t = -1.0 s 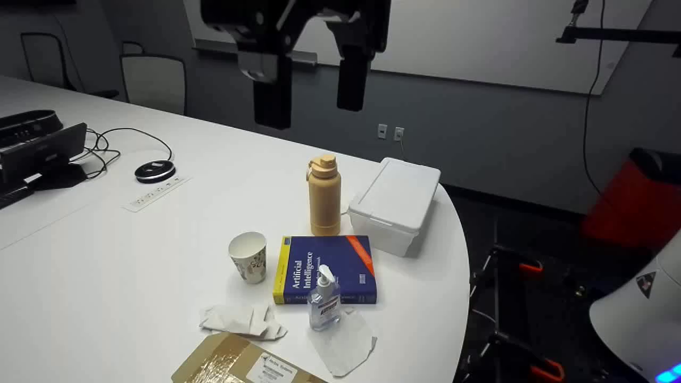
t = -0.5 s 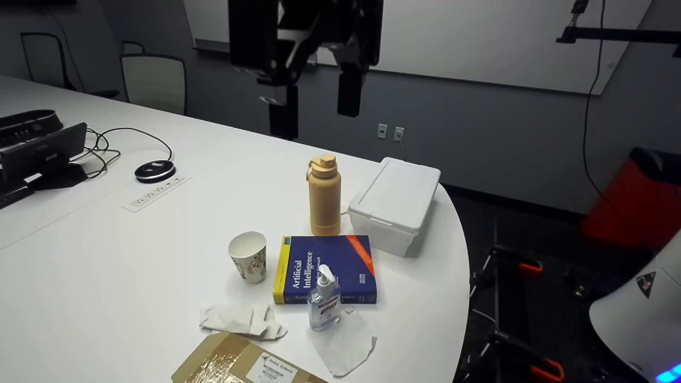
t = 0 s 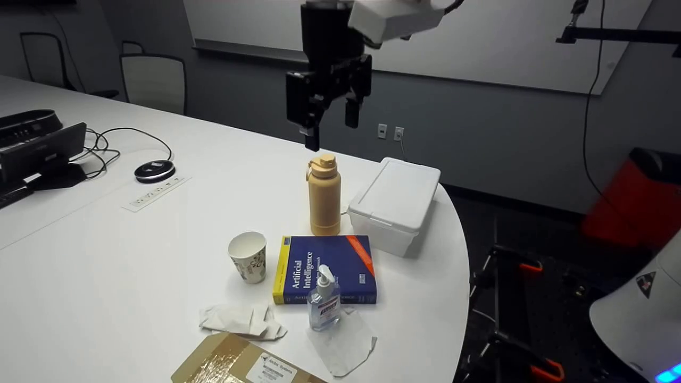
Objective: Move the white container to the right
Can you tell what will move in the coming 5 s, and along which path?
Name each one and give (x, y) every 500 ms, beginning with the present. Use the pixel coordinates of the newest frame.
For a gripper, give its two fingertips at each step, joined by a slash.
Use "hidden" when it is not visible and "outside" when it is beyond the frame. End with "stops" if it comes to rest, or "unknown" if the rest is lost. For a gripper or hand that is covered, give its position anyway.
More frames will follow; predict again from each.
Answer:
gripper: (347, 127)/(311, 148) (360, 155)/(333, 173) (377, 175)/(354, 195) (392, 195)/(371, 216) (398, 201)/(380, 222) (401, 203)/(384, 225) (405, 201)/(388, 222) stops

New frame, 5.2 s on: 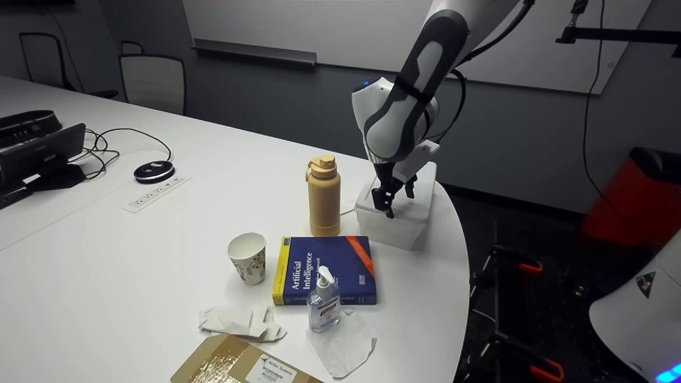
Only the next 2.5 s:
gripper: (410, 197)/(391, 216) (417, 192)/(398, 210) (422, 187)/(404, 205) (424, 180)/(406, 198) (425, 176)/(408, 194) (420, 176)/(402, 194)

